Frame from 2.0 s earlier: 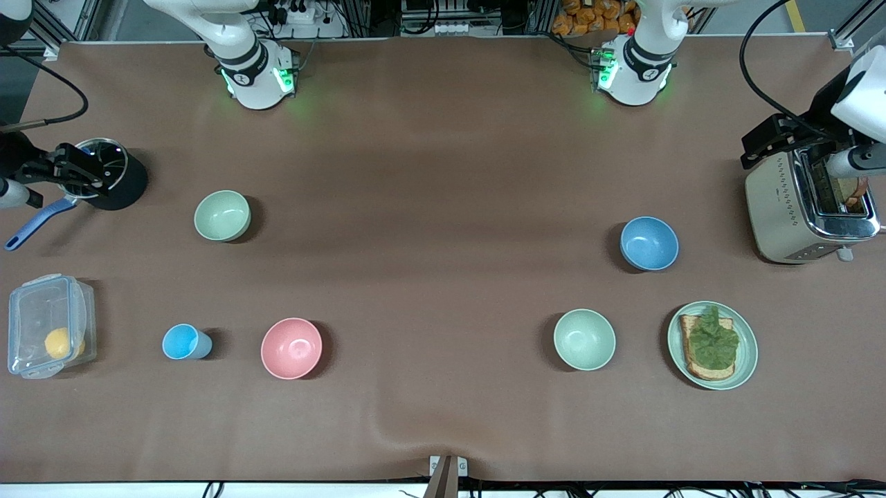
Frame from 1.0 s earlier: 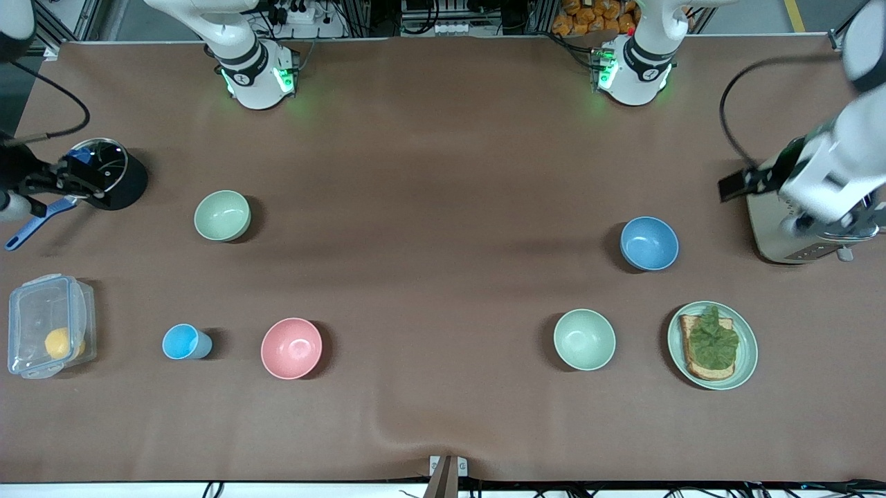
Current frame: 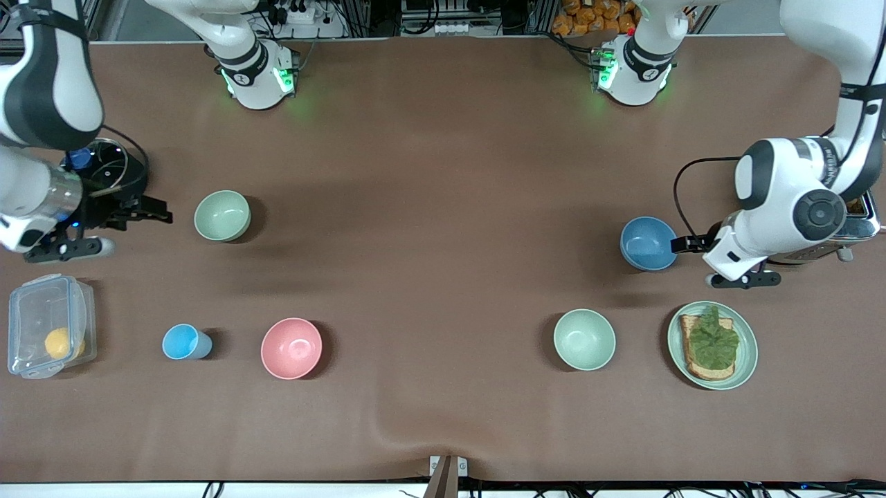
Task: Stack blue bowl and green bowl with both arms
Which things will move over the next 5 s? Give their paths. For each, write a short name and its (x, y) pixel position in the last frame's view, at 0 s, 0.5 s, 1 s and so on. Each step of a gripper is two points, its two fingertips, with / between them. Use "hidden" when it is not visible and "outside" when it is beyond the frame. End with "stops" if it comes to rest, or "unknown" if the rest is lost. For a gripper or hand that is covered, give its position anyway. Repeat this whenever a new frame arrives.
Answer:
green bowl: (221, 216) (221, 216) (221, 216) (221, 216) (221, 216) (222, 215) (229, 213) (243, 209) (270, 205) (346, 206) (413, 215)
blue bowl: (649, 243) (649, 243) (649, 243) (650, 243) (650, 246) (644, 256) (645, 260) (645, 261) (646, 262) (648, 266) (639, 265)
robot's left gripper: (677, 250)/(716, 247) (663, 243)/(700, 241) (663, 242)/(692, 241) (670, 244)/(681, 243) (673, 245)/(676, 245) (666, 254)/(668, 253) (668, 257)/(670, 257) (668, 258)/(670, 258) (669, 259)/(671, 259) (683, 263)/(685, 263) (662, 264)/(664, 264)
robot's right gripper: (127, 226)/(170, 219) (168, 207)/(206, 201) (170, 210)/(206, 201) (163, 218)/(192, 211) (175, 218)/(200, 212) (189, 218)/(205, 214) (203, 216)/(204, 215) (216, 209)/(217, 209) (243, 200)/(244, 200) (324, 188)/(325, 189) (399, 199)/(400, 200)

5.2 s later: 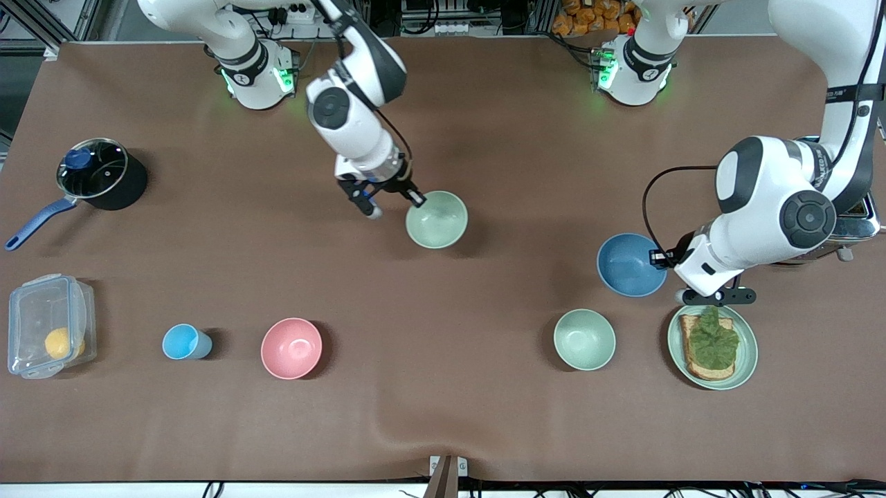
green bowl: (436, 220) (450, 222) (461, 223) stops
blue bowl: (633, 264) (610, 259) (591, 255) (581, 253) (572, 251) (554, 247) (536, 243) (518, 237) (497, 229) (477, 220) (465, 216)
robot's left gripper: (659, 265)/(661, 265) (645, 260)/(647, 260) (615, 253)/(618, 253) (609, 252)/(612, 251) (601, 251)/(604, 251) (591, 249)/(594, 249) (559, 240)/(562, 240) (544, 232)/(546, 231) (521, 222)/(524, 222) (502, 214)/(504, 213) (486, 209)/(487, 209)
robot's right gripper: (420, 203)/(420, 204) (442, 204)/(442, 205) (447, 207)/(448, 208) (441, 203)/(453, 219) (423, 202)/(435, 234) (420, 212)/(420, 247) (424, 218)/(421, 252) stops

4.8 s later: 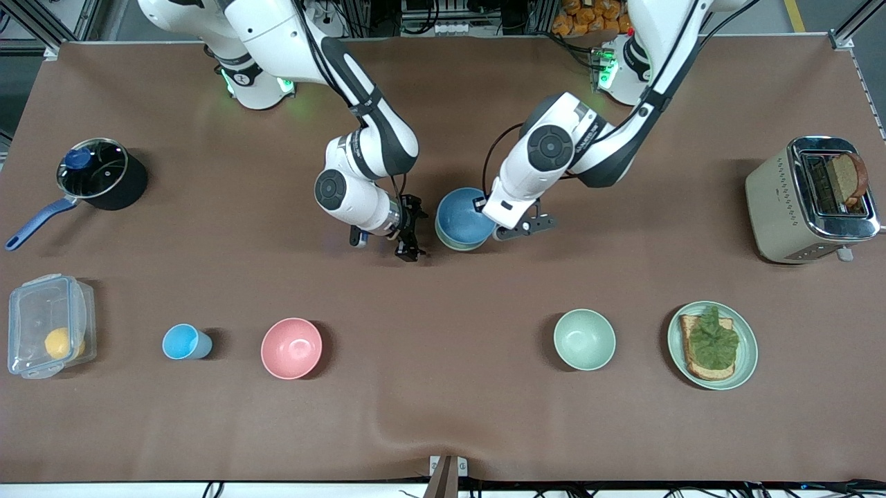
robot's left gripper: (492, 210)/(494, 210) (485, 211)/(487, 210) (485, 211)/(487, 210) (486, 211)/(487, 210) (474, 216)/(496, 210) (476, 225)/(511, 216) (552, 237)/(593, 221) (619, 235)/(663, 215) (686, 227)/(737, 214) (724, 195)/(777, 183) (716, 184)/(771, 175)
robot's right gripper: (425, 218)/(423, 252) (425, 218)/(423, 252) (425, 218)/(423, 252) (425, 217)/(423, 252) (425, 217)/(423, 251) (424, 214)/(423, 248) (405, 205)/(409, 240) (353, 188)/(363, 224) (310, 179)/(325, 216) (286, 176)/(305, 213) (209, 179)/(235, 212)

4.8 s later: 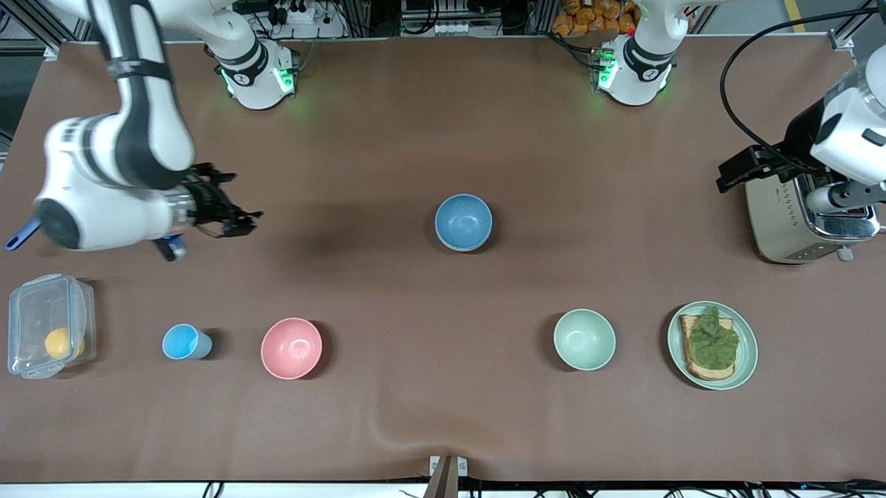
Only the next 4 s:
robot's right gripper: (236, 177)/(260, 213) (167, 180)/(198, 207) (124, 199)/(161, 213) (85, 218)/(129, 222) (58, 227)/(108, 230) (53, 227)/(104, 230) (39, 237)/(96, 239) (38, 222)/(96, 222) (39, 221)/(97, 221)

